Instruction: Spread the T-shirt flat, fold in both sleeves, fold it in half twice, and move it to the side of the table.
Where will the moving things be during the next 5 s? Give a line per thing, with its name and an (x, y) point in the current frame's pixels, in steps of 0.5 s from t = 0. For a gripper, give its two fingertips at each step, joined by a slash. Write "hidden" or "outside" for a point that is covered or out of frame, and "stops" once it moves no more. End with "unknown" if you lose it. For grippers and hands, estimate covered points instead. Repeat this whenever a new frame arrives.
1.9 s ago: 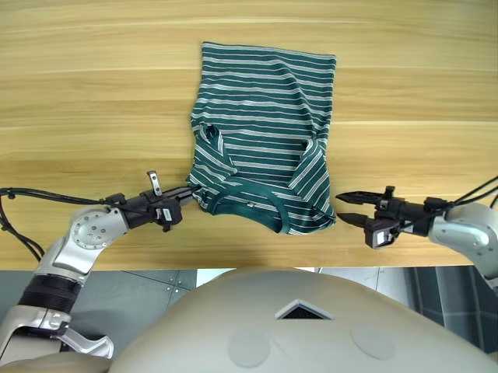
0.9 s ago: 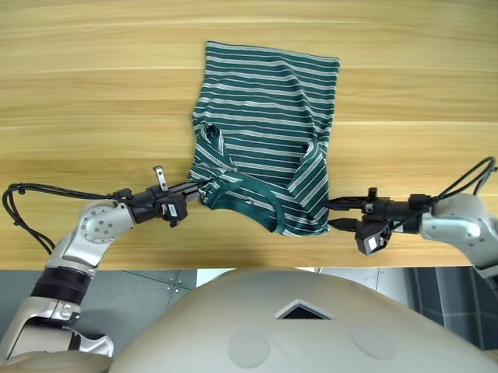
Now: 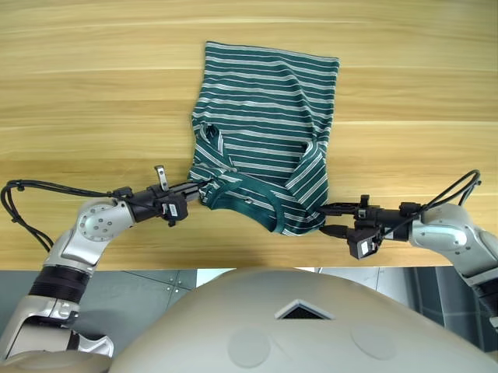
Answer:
green striped T-shirt: (265, 138) (265, 134) (266, 137) (265, 139) (265, 110) (265, 95) (263, 93) (262, 92) (263, 92) (247, 131) (314, 169)
left gripper: (209, 181)/(205, 189) (205, 183)/(202, 189) (214, 209)/(215, 214) (205, 186)/(206, 192) (201, 93)/(204, 100) (205, 45)/(211, 51) (196, 47)/(216, 58) (123, 25)/(157, 39) (107, 30)/(142, 36) (136, 24)/(170, 33) (167, 23)/(196, 43)
right gripper: (315, 209)/(318, 228) (323, 203)/(325, 207) (320, 201)/(321, 206) (338, 179)/(339, 185) (338, 90)/(337, 97) (329, 44)/(325, 52) (330, 37)/(316, 59) (237, 37)/(230, 73) (226, 82)/(232, 106) (222, 138)/(235, 158) (325, 123)/(315, 155)

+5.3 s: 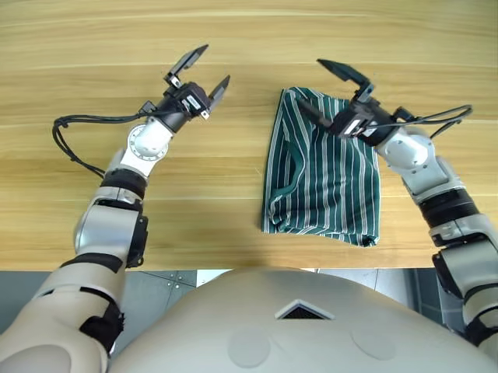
green striped T-shirt: (324, 167) (324, 167) (324, 167) (324, 167) (320, 171) (315, 175) (311, 174) (306, 172) (303, 172) (301, 171) (295, 165)
left gripper: (209, 44)/(230, 75) (253, 89)/(263, 118) (287, 54)/(295, 87) (282, 75)/(285, 106) (284, 83)/(286, 115) (287, 82)/(289, 115) (281, 80)/(281, 111) (276, 65)/(276, 97) (275, 37)/(282, 73) (277, 62)/(286, 97) (269, 108)/(273, 141)
right gripper: (317, 60)/(296, 99) (323, 60)/(308, 96) (332, 49)/(314, 82) (338, 64)/(319, 103) (316, 117)/(306, 150) (293, 165)/(292, 192) (289, 163)/(288, 190) (286, 161)/(283, 187) (293, 126)/(284, 159) (327, 66)/(306, 106) (347, 63)/(329, 96)

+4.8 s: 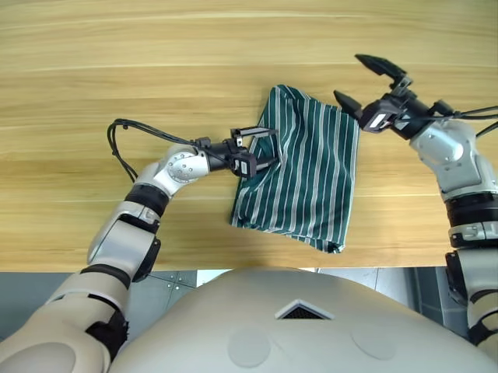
green striped T-shirt: (300, 169) (288, 159) (286, 159) (281, 157) (285, 159) (287, 159) (288, 156) stops
left gripper: (278, 131)/(279, 159) (255, 75)/(265, 113) (293, 126)/(290, 153) (247, 104)/(258, 131) (247, 99)/(263, 128) (257, 111)/(270, 140) (273, 136)/(280, 163) (286, 157)/(289, 182) (288, 159)/(291, 185) (287, 150)/(290, 177) (287, 98)/(290, 127)
right gripper: (355, 55)/(334, 91) (335, 75)/(323, 103) (327, 72)/(316, 99) (327, 72)/(316, 99) (368, 20)/(328, 32) (359, 17)/(320, 29) (316, 45)/(298, 67) (284, 64)/(281, 94) (295, 45)/(289, 77) (311, 32)/(300, 64) (326, 54)/(313, 85)

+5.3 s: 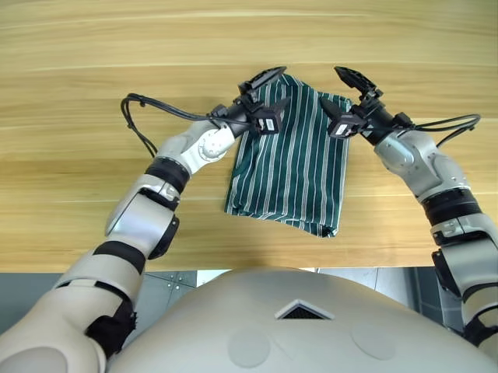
green striped T-shirt: (289, 155) (292, 150) (295, 145) (292, 143) (282, 147) (272, 150) stops
left gripper: (286, 67)/(290, 98) (250, 69)/(262, 97) (213, 71)/(233, 96) (199, 79)/(222, 102) (218, 96)/(236, 120) (237, 113)/(250, 137) (211, 173)/(215, 198) (218, 191)/(217, 218) (233, 190)/(230, 217) (238, 194)/(234, 220) (237, 201)/(234, 220)
right gripper: (335, 68)/(320, 97) (333, 54)/(312, 87) (331, 40)/(304, 77) (329, 36)/(300, 76) (326, 48)/(301, 86) (323, 59)/(302, 96) (326, 141)/(322, 170) (321, 182)/(326, 208) (317, 192)/(324, 211) (318, 201)/(324, 209) (315, 206)/(320, 214)

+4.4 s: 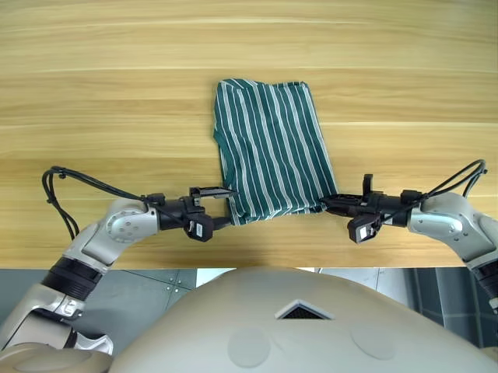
green striped T-shirt: (274, 151) (272, 153) (270, 155) (268, 158) (260, 150) (256, 140) (255, 129) (254, 118) (256, 107) (259, 97) (262, 87)
left gripper: (238, 193)/(234, 220) (237, 199)/(234, 220) (236, 206)/(234, 220) (234, 213)/(234, 220) (228, 163)/(230, 170) (218, 134)/(226, 144) (207, 120)/(223, 133) (195, 105)/(219, 122) (178, 97)/(207, 110) (157, 94)/(191, 96) (136, 90)/(175, 82)
right gripper: (319, 200)/(324, 208) (316, 205)/(321, 213) (313, 211)/(317, 218) (310, 216)/(314, 222) (310, 161)/(312, 168) (305, 120)/(305, 133) (296, 89)/(293, 110) (288, 58)/(282, 87) (285, 49)/(273, 80) (286, 54)/(266, 85) (286, 60)/(259, 89)

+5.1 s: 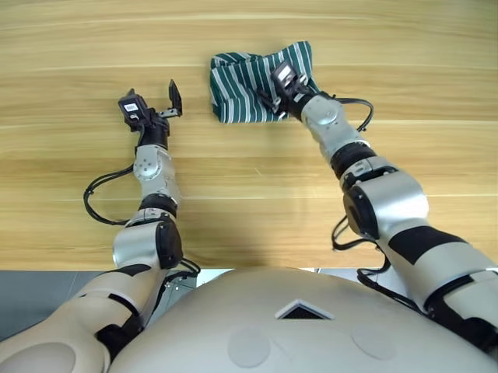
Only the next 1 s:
green striped T-shirt: (262, 85) (360, 112) (458, 139)

